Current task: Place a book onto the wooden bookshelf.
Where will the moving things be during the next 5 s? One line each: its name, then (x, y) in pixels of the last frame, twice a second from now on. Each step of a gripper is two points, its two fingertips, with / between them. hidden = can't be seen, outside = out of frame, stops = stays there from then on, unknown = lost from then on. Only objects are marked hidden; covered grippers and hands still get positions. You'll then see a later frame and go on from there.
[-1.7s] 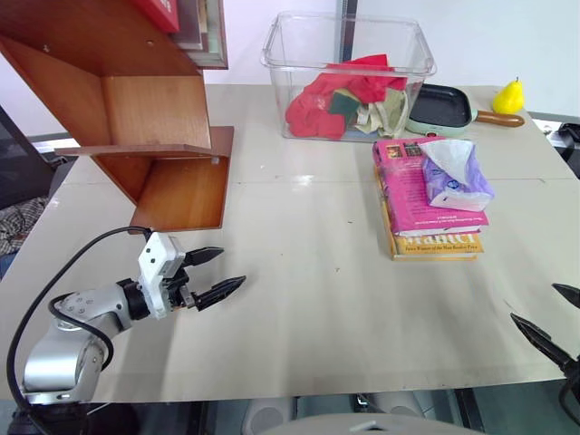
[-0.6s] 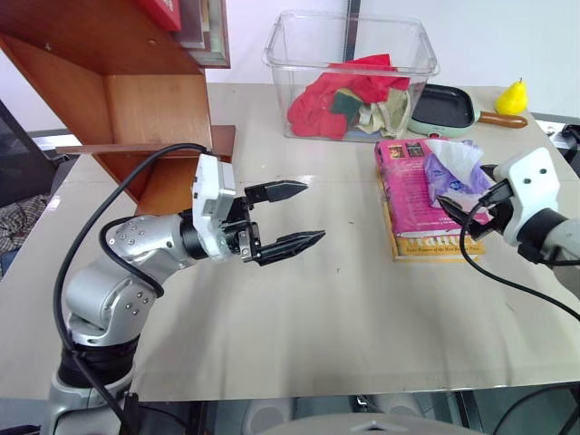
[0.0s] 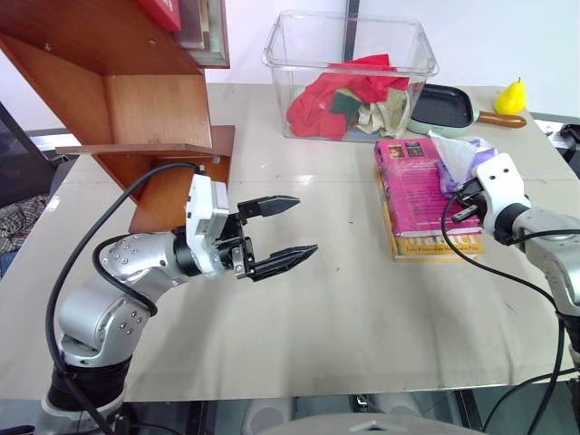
purple tissue pack: (469, 169) (506, 205) (544, 241) stops
pink book: (426, 186) (426, 186) (426, 186) (414, 186) (398, 186) (382, 186) (364, 186) (355, 186) (350, 185) (343, 182) (352, 180)
yellow book: (426, 208) (426, 208) (426, 208) (415, 209) (401, 210) (387, 211) stops
left gripper: (300, 200)/(318, 246) (314, 210)/(328, 258) (327, 220)/(337, 271) (308, 222)/(322, 268) (295, 222)/(311, 266) (282, 223)/(301, 264) (269, 224)/(290, 262) (248, 224)/(271, 259) (272, 210)/(283, 227) (309, 197)/(305, 202) (330, 191)/(322, 202)
right gripper: (451, 185)/(471, 168) (481, 184)/(489, 170) (511, 184)/(507, 173) (474, 193)/(473, 181) (454, 184)/(452, 176) (433, 176)/(430, 170) (406, 189)/(405, 183) (398, 192)/(397, 186) (426, 237)/(443, 205) (452, 275)/(488, 225) (457, 280)/(499, 231)

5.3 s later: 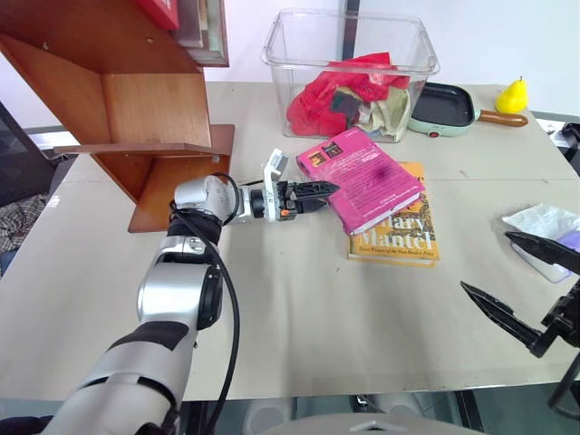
purple tissue pack: (546, 243) (553, 247) (553, 247) (553, 247) (553, 247) (548, 244) (544, 242) (537, 237) (531, 231) (536, 235) (525, 231)
pink book: (360, 179) (366, 180) (366, 180) (362, 167) (388, 114) (341, 100) (281, 74) (145, 54) (138, 118) (118, 109) (100, 131)
yellow book: (391, 212) (395, 214) (395, 214) (395, 214) (395, 214) (391, 212) (388, 210) (388, 210) (376, 208) (382, 208) (375, 208)
left gripper: (340, 188)/(332, 202) (353, 192)/(342, 211) (358, 186)/(351, 199) (349, 176)/(343, 188) (361, 160)/(352, 154) (333, 113)/(330, 124) (290, 59)/(294, 87) (163, 32)/(165, 69) (177, 105)/(179, 130) (159, 97)/(161, 121) (132, 116)/(134, 146)
right gripper: (460, 282)/(504, 233) (458, 286)/(500, 238) (458, 285)/(502, 237) (457, 270)/(504, 224) (454, 256)/(498, 212) (461, 227)/(501, 187) (458, 199)/(493, 162) (440, 188)/(469, 150) (436, 193)/(463, 150) (436, 195)/(462, 152) (432, 206)/(454, 160)

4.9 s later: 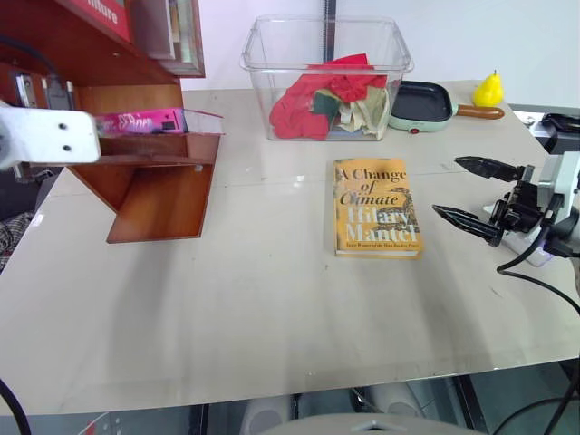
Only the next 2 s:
pink book: (101, 127) (95, 148) (107, 140) stops
left gripper: (138, 113)/(139, 140) (111, 126)/(113, 169) (174, 128)/(189, 198) (277, 188)/(303, 231) (248, 254)/(272, 285)
right gripper: (432, 206)/(454, 160) (431, 208)/(452, 160) (436, 201)/(457, 153) (446, 219)/(469, 176) (468, 256)/(496, 223)

